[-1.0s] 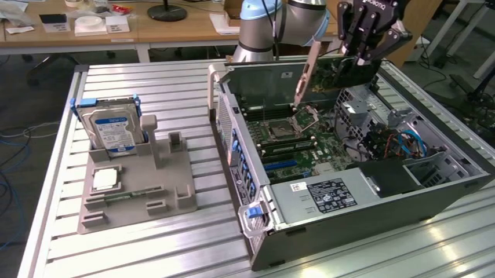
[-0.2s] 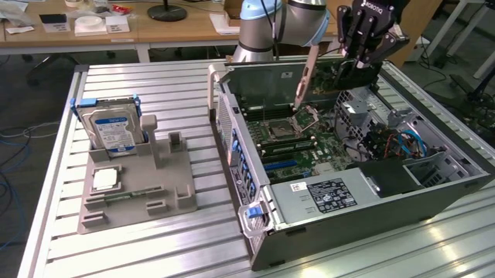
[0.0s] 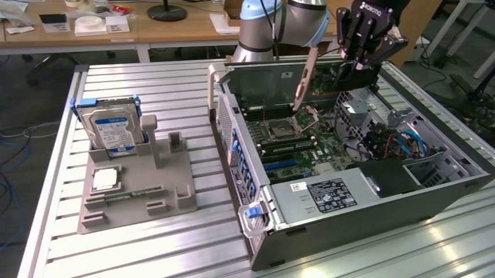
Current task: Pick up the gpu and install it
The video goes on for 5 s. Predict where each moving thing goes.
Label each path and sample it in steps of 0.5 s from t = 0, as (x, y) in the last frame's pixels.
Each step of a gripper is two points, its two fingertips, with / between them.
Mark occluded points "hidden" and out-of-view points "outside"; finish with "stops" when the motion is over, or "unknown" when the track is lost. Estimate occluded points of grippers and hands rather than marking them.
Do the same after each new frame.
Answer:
graphics card with metal bracket: (338, 76) (337, 79) (335, 81) (333, 84) (331, 87) (329, 89) (327, 91) (324, 94) (320, 97) (317, 101) (313, 104)
gripper: (344, 73)/(351, 78) (343, 76)/(349, 81) (341, 80)/(347, 86) (339, 84)/(345, 90) (337, 88)/(342, 93) (336, 90)/(341, 95) (334, 93)/(339, 98) (333, 95)/(337, 101) (331, 98)/(336, 103) (328, 100)/(332, 106) (318, 105)/(323, 110)

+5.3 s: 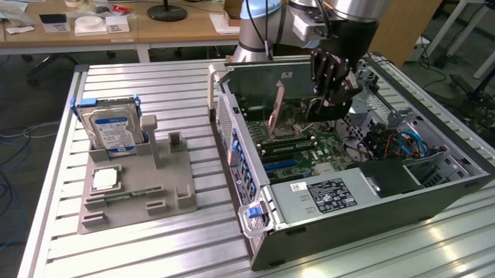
graphics card with metal bracket: (311, 106) (310, 110) (308, 114) (307, 118) (305, 121) (305, 122) (302, 123) (298, 124) stops
gripper: (317, 107)/(321, 112) (316, 110)/(320, 116) (315, 114)/(319, 120) (313, 118)/(317, 124) (311, 122)/(315, 127) (311, 122)/(315, 128) (310, 122)/(314, 128) (304, 125)/(308, 131) (302, 126)/(306, 131) stops

